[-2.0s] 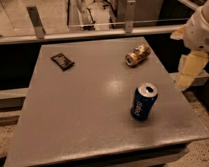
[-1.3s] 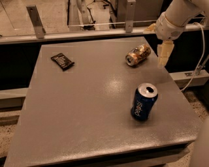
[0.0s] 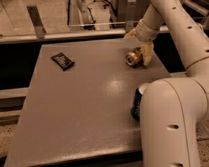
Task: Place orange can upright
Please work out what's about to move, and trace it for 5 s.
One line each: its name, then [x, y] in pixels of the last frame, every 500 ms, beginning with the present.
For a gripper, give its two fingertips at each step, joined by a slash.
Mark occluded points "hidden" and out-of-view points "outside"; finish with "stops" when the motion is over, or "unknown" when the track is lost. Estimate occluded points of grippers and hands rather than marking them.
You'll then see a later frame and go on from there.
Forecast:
orange can: [138, 55] [138, 55] [135, 53] [134, 50] [136, 46] [137, 42] [138, 40] [137, 46] [136, 52] [136, 53] [137, 56]
robot gripper: [146, 65]/[124, 37] [144, 65]/[128, 45] [141, 62]/[130, 48] [140, 59]/[131, 46] [141, 56]/[133, 43] [139, 54]/[133, 40] [138, 53]/[134, 38] [136, 58]/[134, 43] [134, 64]/[134, 48] [133, 66]/[134, 50] [133, 68]/[135, 52]

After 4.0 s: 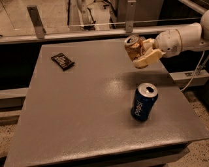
orange can: [136, 52] [136, 53] [137, 56] [137, 58] [137, 60] [137, 62] [130, 58] [123, 54] stops
robot gripper: [134, 64]/[134, 48] [133, 66]/[134, 50] [133, 68]/[135, 52] [133, 69]/[135, 54] [133, 71]/[135, 56] [134, 73]/[135, 57] [145, 80]/[141, 54] [158, 85]/[149, 52] [157, 80]/[150, 48] [149, 73]/[145, 43] [135, 66]/[139, 38]

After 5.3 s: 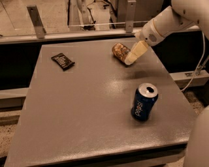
orange can: [124, 54] [123, 54] [123, 54] [124, 54] [123, 54] [123, 54] [123, 54] [124, 51] [124, 49] [132, 49] [141, 50]
robot gripper: [126, 63]/[135, 36] [122, 62]/[134, 37] [117, 60]/[131, 38] [110, 60]/[128, 40] [107, 62]/[126, 44] [110, 59]/[124, 46] [113, 57]/[122, 47] [113, 53]/[121, 44] [113, 50]/[120, 41] [124, 51]/[128, 39] [134, 51]/[136, 38]

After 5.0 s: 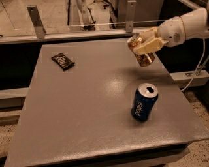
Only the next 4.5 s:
orange can: [141, 50] [142, 56] [142, 60] [142, 62] [142, 64] [142, 67] [144, 68] stops
robot gripper: [134, 51]/[136, 38] [137, 57]/[139, 42] [139, 61]/[141, 46] [140, 63]/[142, 49] [140, 66]/[142, 51] [141, 68]/[143, 54] [143, 70]/[144, 56] [150, 77]/[148, 55] [161, 86]/[149, 49] [171, 83]/[158, 44]

